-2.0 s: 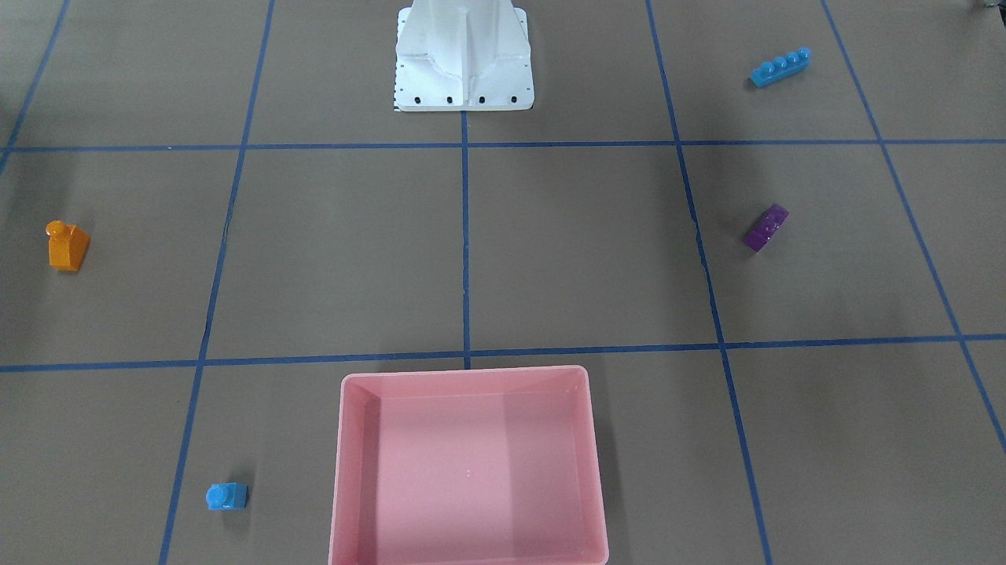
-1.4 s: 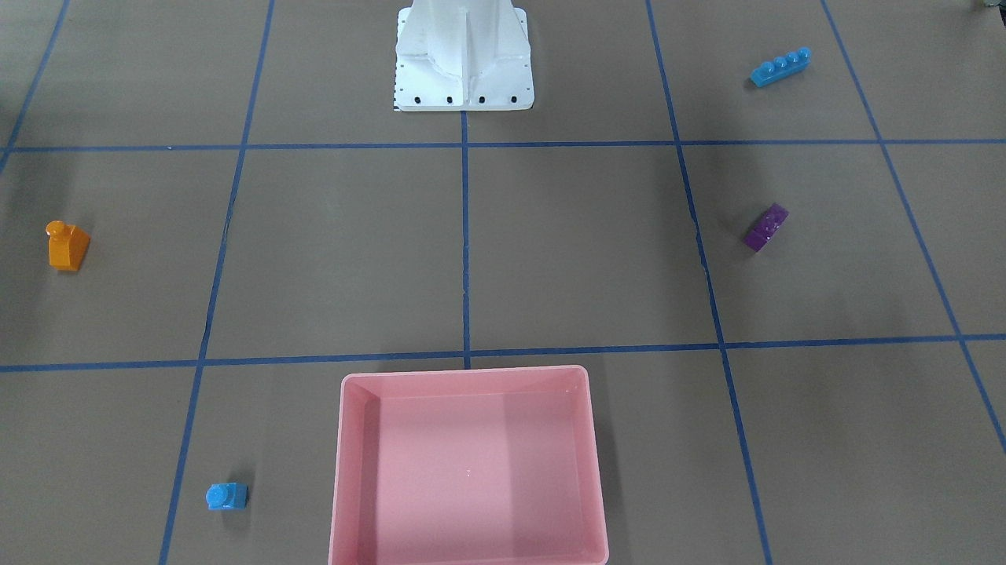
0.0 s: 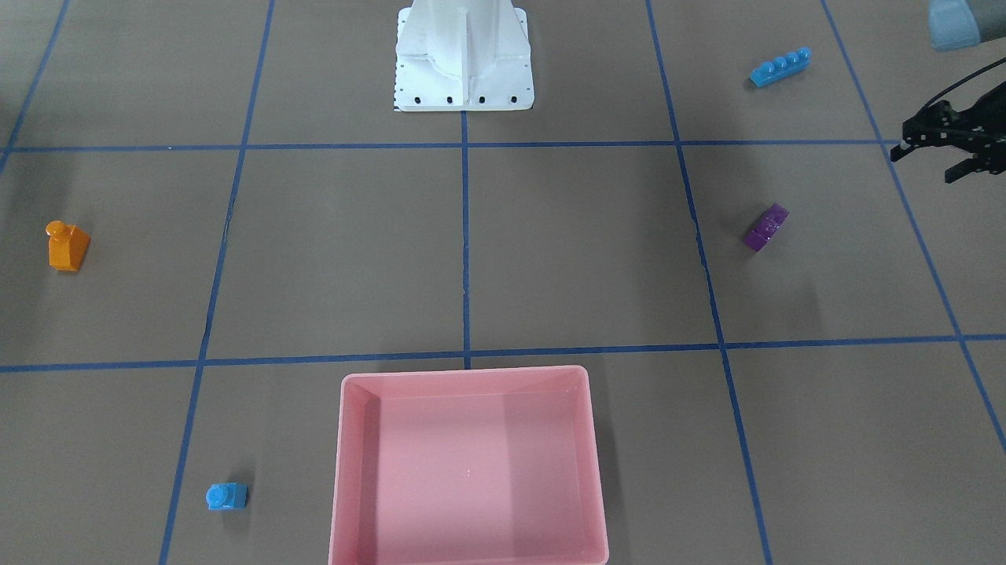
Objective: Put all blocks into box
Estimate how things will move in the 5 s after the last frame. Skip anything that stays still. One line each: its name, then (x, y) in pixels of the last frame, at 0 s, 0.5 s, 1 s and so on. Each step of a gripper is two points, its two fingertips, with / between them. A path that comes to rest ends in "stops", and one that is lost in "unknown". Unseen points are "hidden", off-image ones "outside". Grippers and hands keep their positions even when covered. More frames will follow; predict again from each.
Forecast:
long blue block: (780, 67) (780, 67) (780, 67) (780, 67) (780, 67) (780, 67) (779, 67) (775, 67) (771, 67) (746, 87) (716, 110)
robot's left gripper: (941, 180)/(890, 159) (883, 169)/(839, 142) (831, 125)/(795, 93) (811, 107)/(780, 75) (795, 91)/(767, 59) (798, 86)/(771, 55) (796, 81)/(770, 51) (792, 83)/(768, 54) (781, 83)/(764, 62) (757, 77)/(745, 66) (714, 120)/(700, 107)

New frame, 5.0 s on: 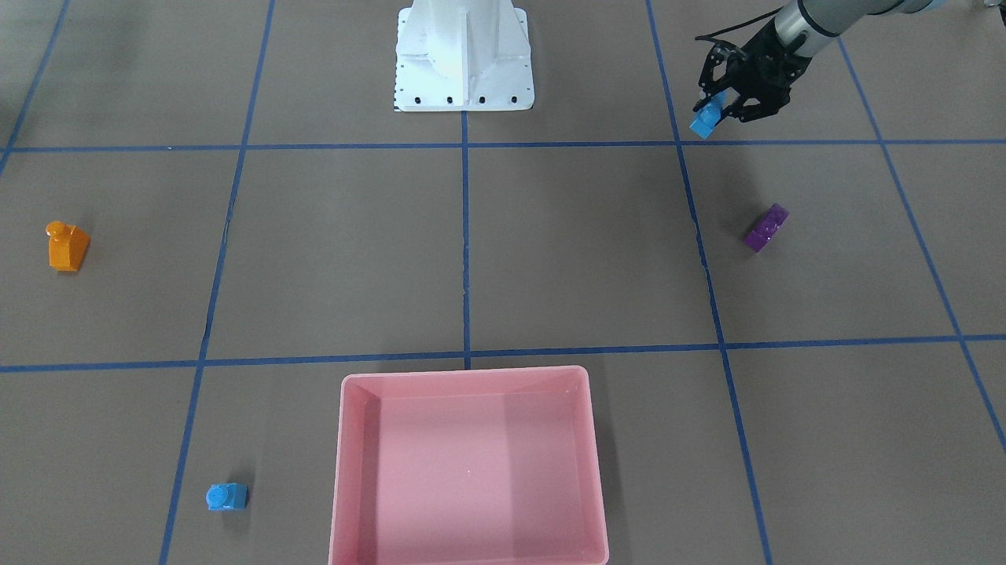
long blue block: (714, 111) (643, 189) (610, 273) (580, 358) (559, 416) (546, 443) (538, 463) stops
green block: hidden hidden hidden hidden hidden hidden hidden hidden (203, 355) (254, 374) (345, 409)
robot's left gripper: (710, 125)/(696, 113) (644, 199)/(624, 186) (594, 306)/(569, 294) (582, 364)/(555, 354) (569, 439)/(543, 429) (570, 464)/(525, 449) (605, 475)/(526, 451) (675, 425)/(605, 392) (776, 350)/(718, 316) (823, 309)/(768, 275) (840, 282)/(788, 251)
robot's right gripper: outside outside outside outside outside outside outside outside (185, 355)/(161, 352) (364, 419)/(340, 412) (437, 442)/(413, 434)

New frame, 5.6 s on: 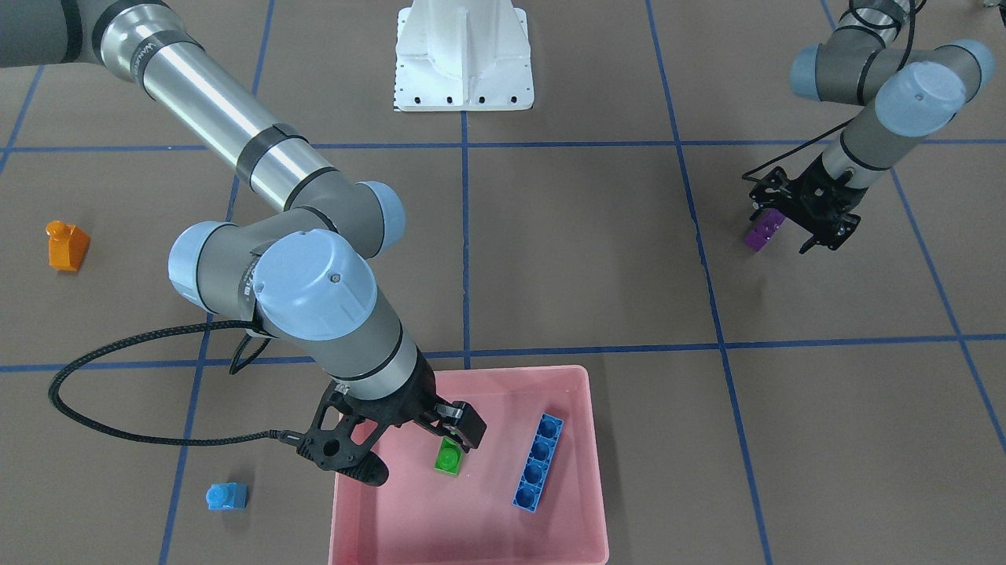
purple block: (765, 228) (759, 228) (747, 232) (685, 282) (636, 328) (603, 369) (578, 414) (560, 461) (531, 481) (497, 487) (463, 492)
orange block: (66, 246) (66, 246) (66, 246) (66, 246) (66, 246) (66, 246) (75, 250) (92, 255) (171, 315) (284, 405) (397, 494)
robot's left gripper: (800, 252)/(754, 222) (786, 246)/(745, 219) (752, 236)/(736, 225) (706, 272)/(685, 260) (631, 344)/(606, 334) (606, 382)/(577, 373) (577, 424)/(548, 416) (563, 492)/(533, 485) (561, 497)/(498, 483) (607, 465)/(529, 445) (788, 407)/(714, 383)
robot's right gripper: (466, 444)/(404, 422) (422, 449)/(361, 425) (196, 402)/(146, 387) (102, 323)/(53, 316) (92, 280)/(40, 277) (90, 257)/(39, 255) (88, 252)/(60, 251) (91, 245)/(71, 244) (186, 318)/(161, 315) (323, 435)/(298, 427) (422, 476)/(373, 458)

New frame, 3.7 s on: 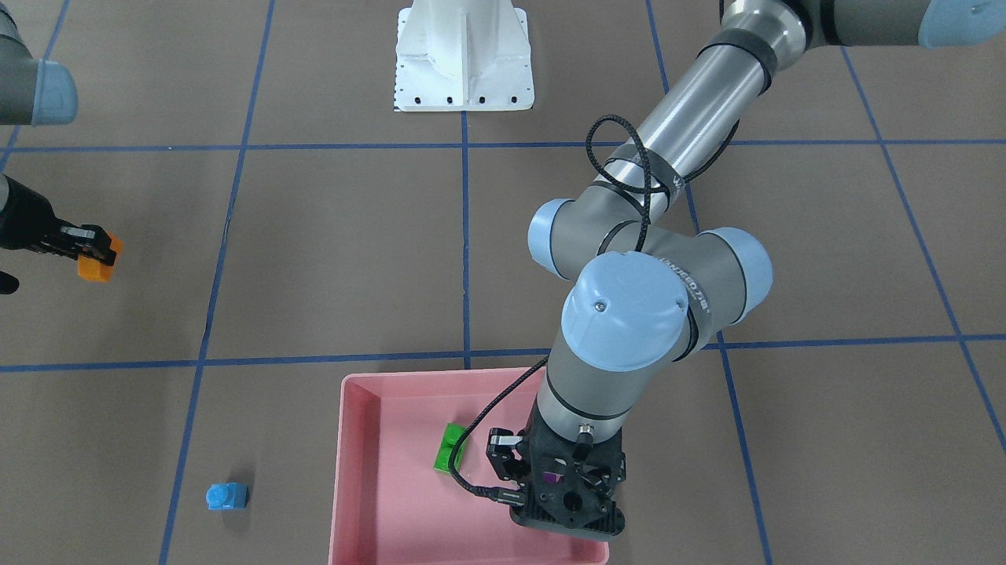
purple block: (553, 477) (519, 483) (485, 489) (461, 493) stops
orange block: (97, 257) (211, 347) (324, 436) (405, 501) stops
small blue block: (226, 496) (226, 496) (226, 496) (226, 496) (226, 496) (227, 496) (227, 497) (228, 498) (254, 496) (322, 486) (390, 477)
robot's left gripper: (556, 497)/(525, 491) (569, 497)/(492, 478) (656, 444)/(579, 422) (874, 397)/(799, 371) outside/(944, 356) outside/(951, 354) outside/(950, 348) (1002, 309)/(930, 283) outside/(944, 219) outside/(978, 192) outside/(981, 182)
robot's right gripper: (112, 260)/(90, 259) (233, 358)/(207, 352) (365, 459)/(340, 450) (421, 485)/(362, 462) (303, 523)/(236, 503) (258, 511)/(192, 498) (267, 492)/(202, 485) (253, 490)/(220, 487) (231, 507)/(206, 505) (313, 506)/(285, 501) (437, 471)/(394, 462)

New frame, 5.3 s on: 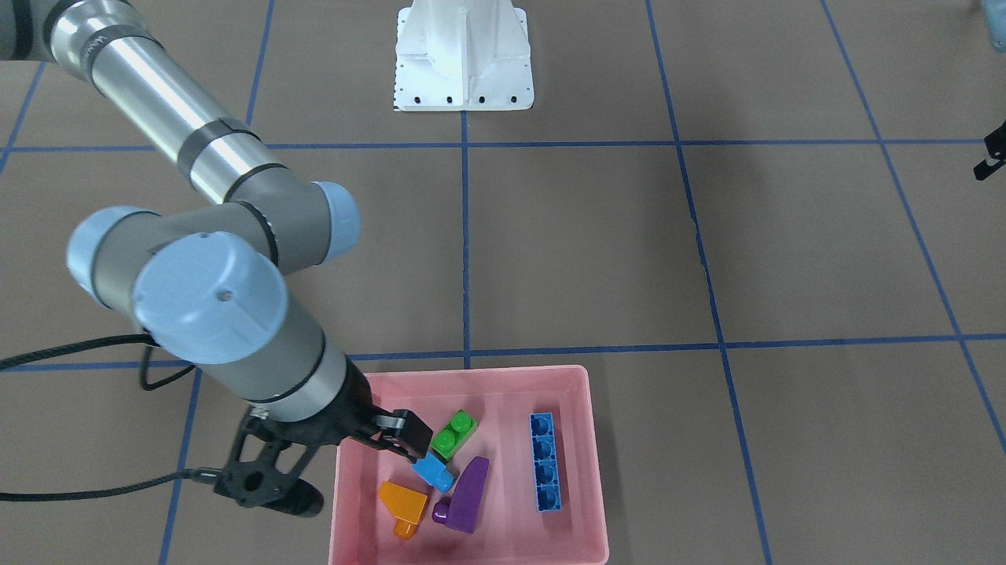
robot's left gripper: outside/(979, 178) outside/(986, 176) outside outside outside outside outside outside outside outside outside
robot's right gripper: (412, 453)/(343, 438) (136, 348)/(65, 345) outside outside outside outside outside outside outside outside outside

